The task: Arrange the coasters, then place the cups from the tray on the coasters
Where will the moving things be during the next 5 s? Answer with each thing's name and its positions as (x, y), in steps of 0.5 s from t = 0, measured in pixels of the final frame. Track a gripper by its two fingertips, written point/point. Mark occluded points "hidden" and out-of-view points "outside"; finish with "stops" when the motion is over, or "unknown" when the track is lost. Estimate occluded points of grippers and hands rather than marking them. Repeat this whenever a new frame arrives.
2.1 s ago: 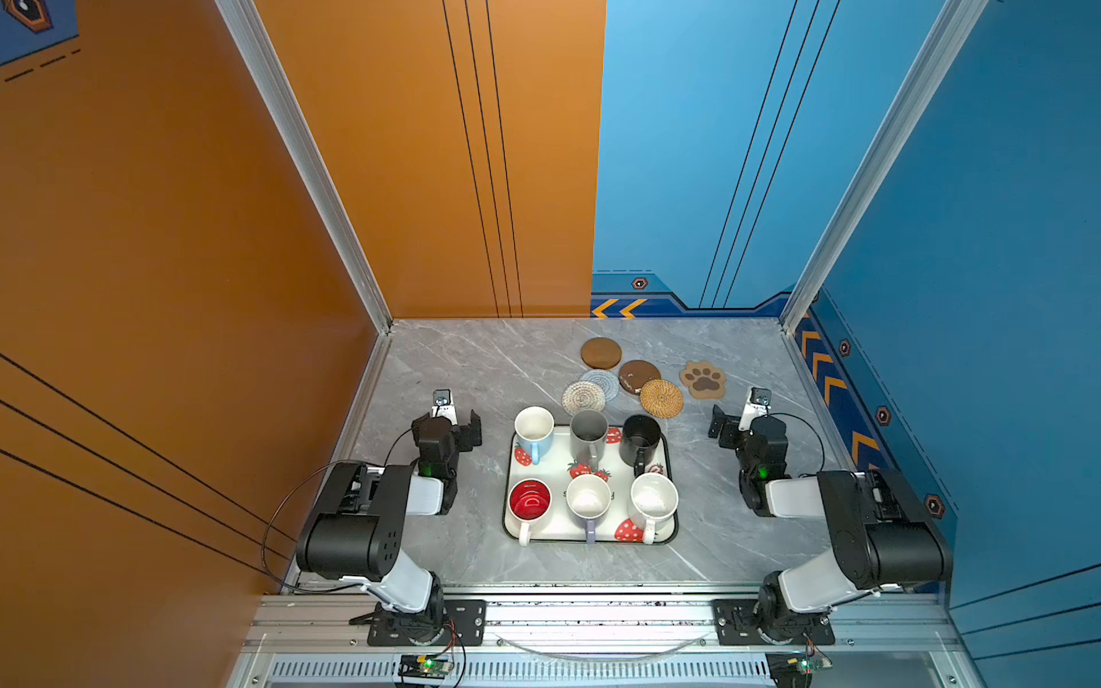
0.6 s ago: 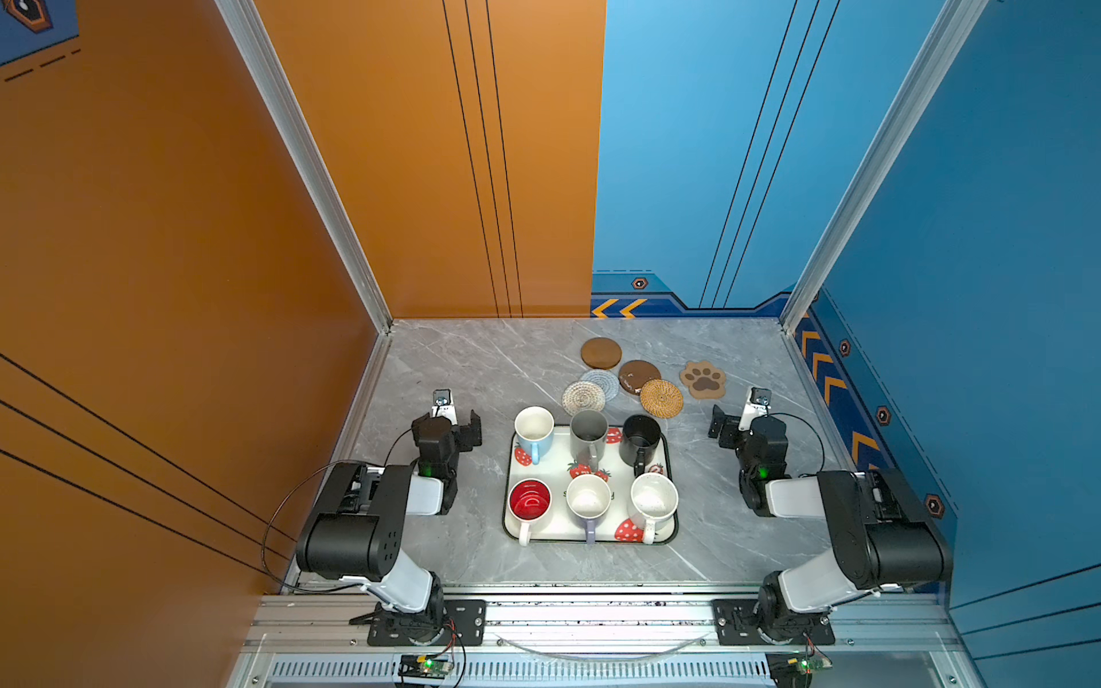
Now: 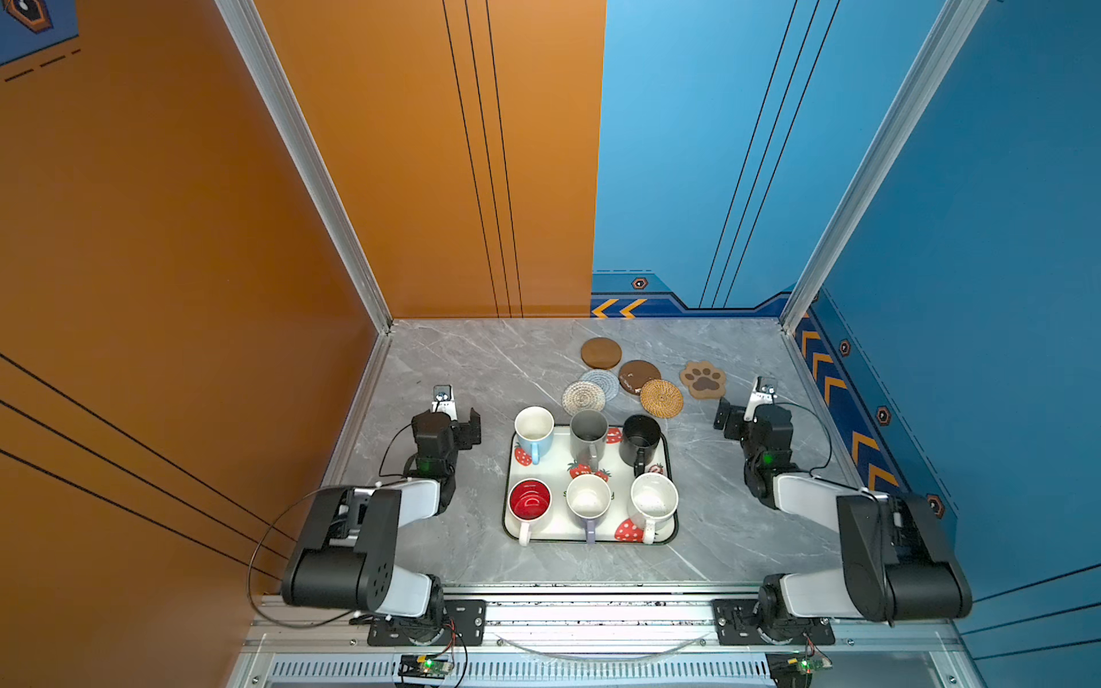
robot's left gripper: (432, 411)/(472, 410) (470, 368)/(502, 367) (507, 388)/(537, 391) (504, 384)/(534, 386) stops
robot's right gripper: (724, 399)/(768, 406) (726, 345)/(736, 348) (687, 358)/(710, 362) (683, 366)/(710, 368) (691, 368)/(718, 372) (699, 374)/(726, 379) (691, 358)/(719, 366) (646, 384)/(679, 384) (641, 399)/(674, 397) (642, 400)/(674, 397) (654, 397)/(686, 396)

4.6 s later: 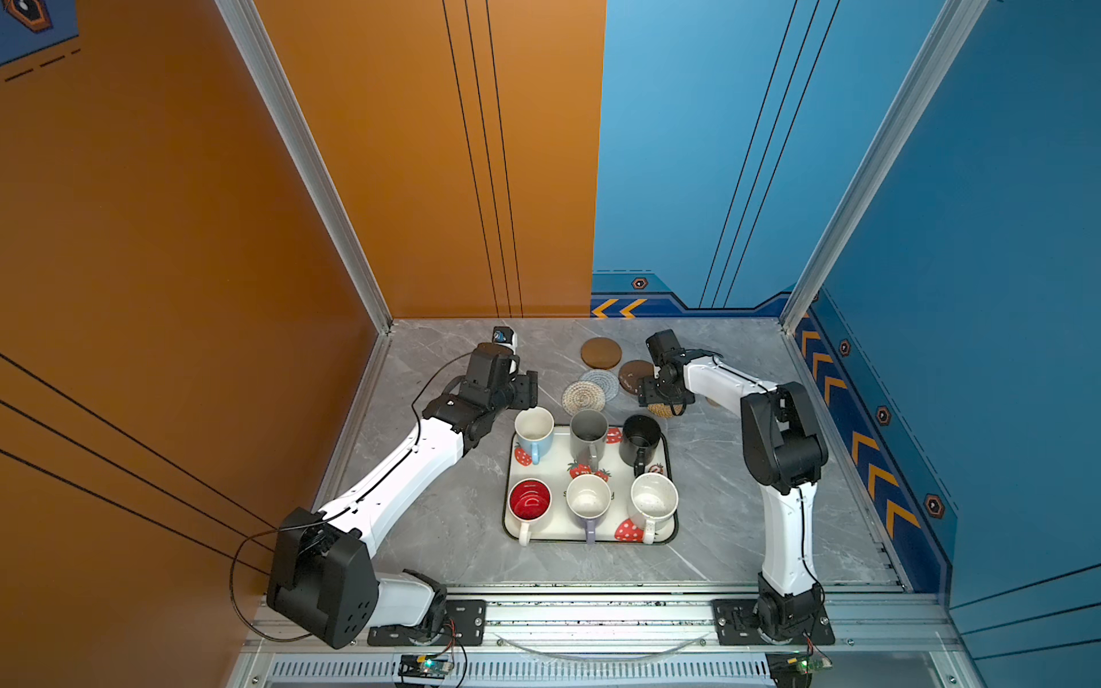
robot's left gripper: (504, 377)/(536, 379) (502, 377)/(535, 379) (500, 377)/(533, 380) (499, 380)/(533, 382) (498, 377)/(532, 380) (498, 377)/(532, 380) (498, 377)/(532, 380) (531, 350)/(562, 356) (556, 368)/(583, 378) (551, 381)/(573, 385) (552, 384)/(571, 383)
robot's right gripper: (644, 399)/(676, 397) (657, 396)/(688, 396) (665, 393)/(695, 395) (687, 381)/(689, 381) (684, 399)/(685, 399) (679, 392)/(680, 392) (675, 383)/(676, 383) (677, 364)/(680, 365) (646, 343)/(657, 348) (618, 371)/(627, 376) (604, 391)/(613, 397)

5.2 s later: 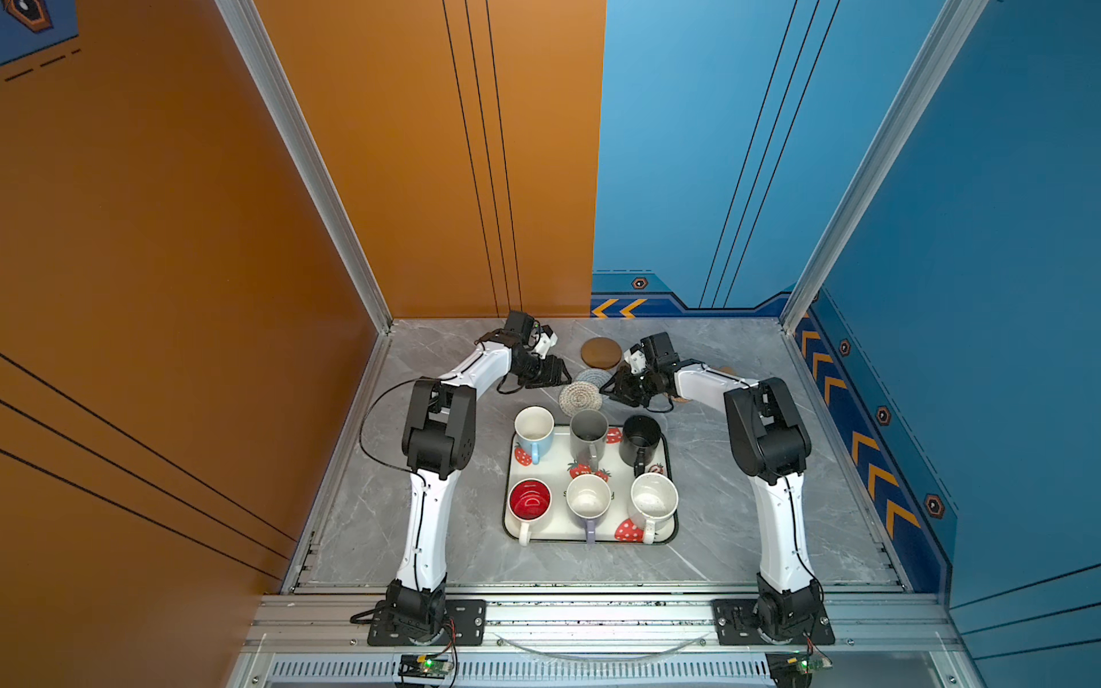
cream patterned round coaster: (580, 397) (578, 397) (579, 398) (581, 399) (575, 394) (556, 385) (533, 379) (519, 377) stops
robot's left gripper: (554, 383)/(572, 381) (558, 393)/(573, 390) (562, 394)/(571, 392) (566, 397)/(567, 397) (559, 389)/(559, 389) (537, 382)/(538, 382) (512, 375)/(513, 375) (501, 374)/(501, 374) (491, 378)/(506, 368) (489, 371)/(507, 361) (511, 364)/(530, 356)
robot's right gripper: (601, 392)/(610, 397) (599, 394)/(607, 399) (595, 399)/(599, 403) (594, 397)/(598, 400) (593, 395)/(596, 398) (596, 385)/(602, 390) (604, 376)/(611, 382) (608, 375)/(615, 381) (610, 373)/(618, 381) (628, 332)/(632, 335) (627, 333)/(635, 342)

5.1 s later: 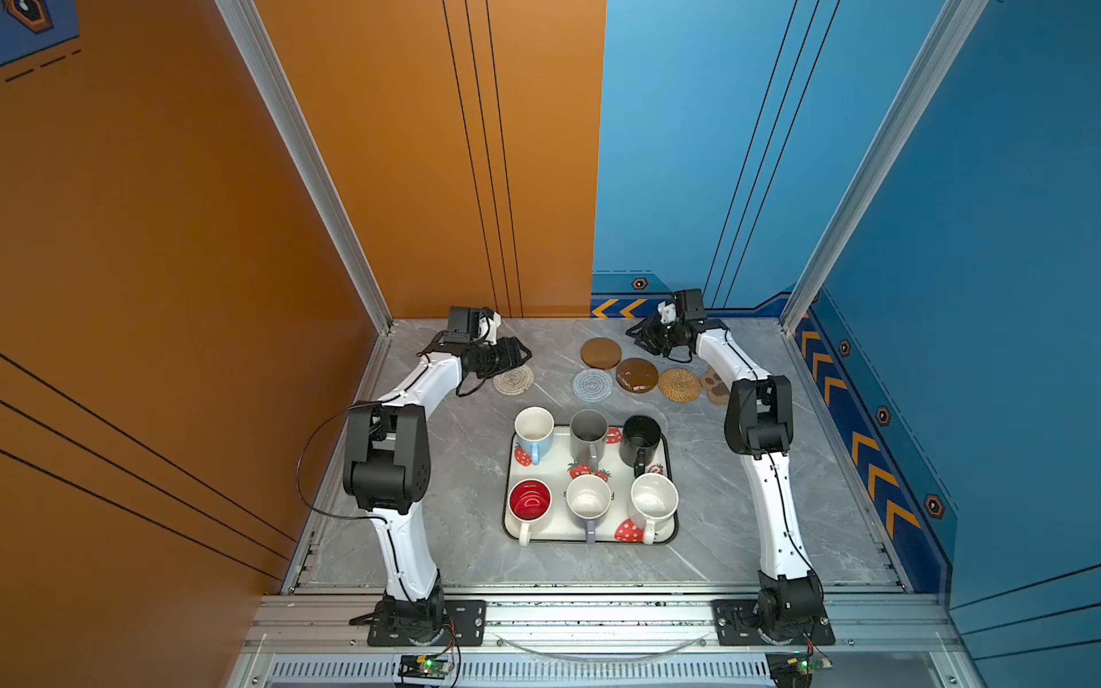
medium brown wooden round coaster: (600, 353) (600, 353) (587, 353) (576, 353) (572, 353) (571, 353) (571, 353) (568, 359) (564, 365) (561, 373) (561, 373)
robot's left gripper: (512, 363)/(532, 354) (518, 367)/(538, 360) (518, 367)/(538, 360) (521, 364)/(539, 358) (541, 345)/(547, 341) (546, 343)/(554, 338) (549, 343)/(558, 337) (554, 346)/(562, 340) (548, 356)/(557, 352) (544, 366)/(553, 363) (539, 370)/(548, 368)
robot's right gripper: (628, 333)/(635, 341) (620, 340)/(627, 349) (602, 344)/(609, 353) (589, 349)/(596, 357) (586, 351)/(593, 359) (592, 347)/(599, 356) (588, 344)/(595, 353) (584, 347)/(590, 355) (578, 359)/(586, 366) (574, 370)/(583, 376) (576, 377)/(588, 382)

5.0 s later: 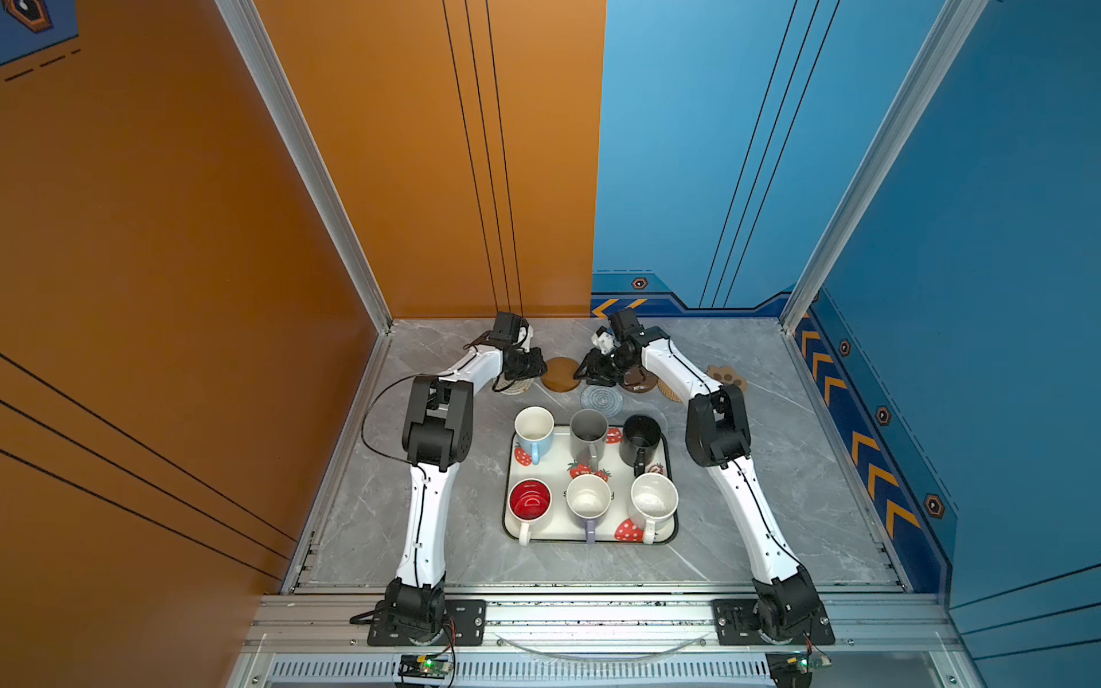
pale blue round coaster: (602, 399) (602, 401) (602, 401) (600, 397) (595, 387) (599, 382) (600, 375) (600, 372) (592, 373) stops
robot's left gripper: (539, 370)/(548, 368) (532, 343)/(543, 341) (511, 371)/(521, 369) (509, 383)/(520, 380) (502, 382)/(512, 379) (502, 388)/(512, 385) (502, 382)/(512, 380) (503, 374)/(513, 372) (496, 370)/(505, 367) stops
robot's right gripper: (576, 377)/(588, 382) (597, 369)/(608, 374) (609, 390)/(610, 390) (606, 395)/(606, 395) (601, 384)/(602, 384) (606, 377)/(607, 377) (607, 369)/(608, 369) (605, 366)/(606, 366) (597, 369)/(597, 369) stops

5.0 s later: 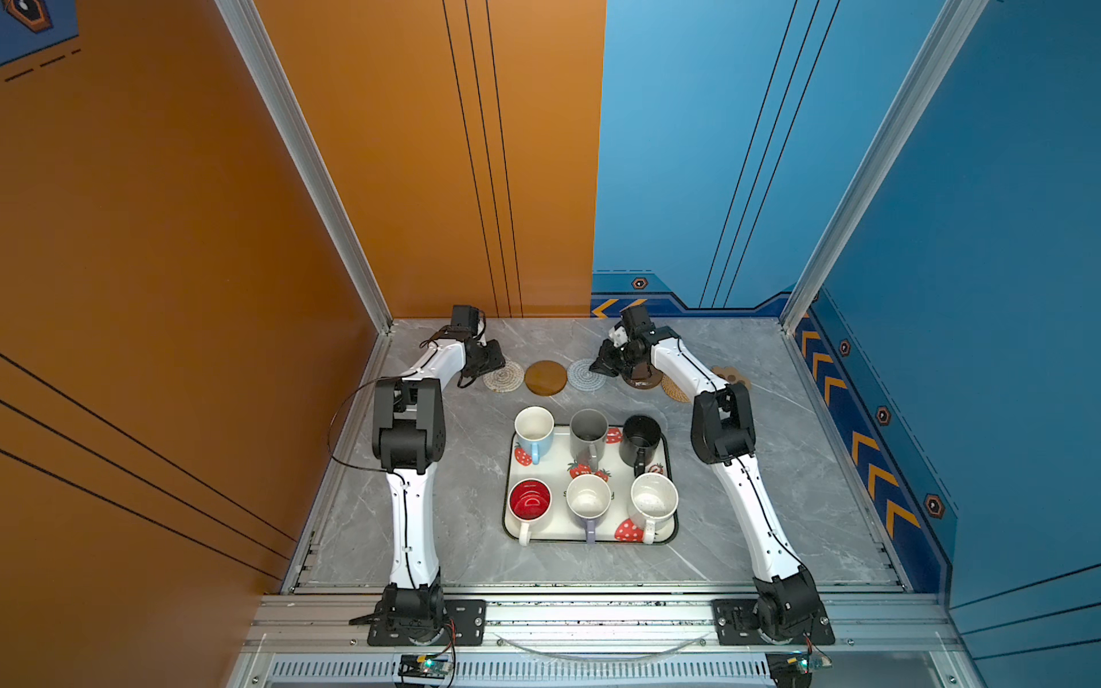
robot's left gripper: (489, 366)/(504, 361) (487, 349)/(503, 344) (498, 357)/(515, 352) (501, 356)/(517, 352) (501, 358)/(517, 353) (501, 359)/(517, 355) (501, 358)/(517, 354) (508, 357)/(524, 353) stops
robot's right gripper: (591, 369)/(592, 370) (615, 351)/(623, 357) (658, 344)/(672, 355) (657, 350)/(670, 360) (646, 357)/(656, 364) (636, 359)/(646, 366) (652, 357)/(662, 365) (684, 371)/(686, 372) (680, 382)/(682, 383) (671, 377)/(672, 378) (668, 374)/(670, 376)

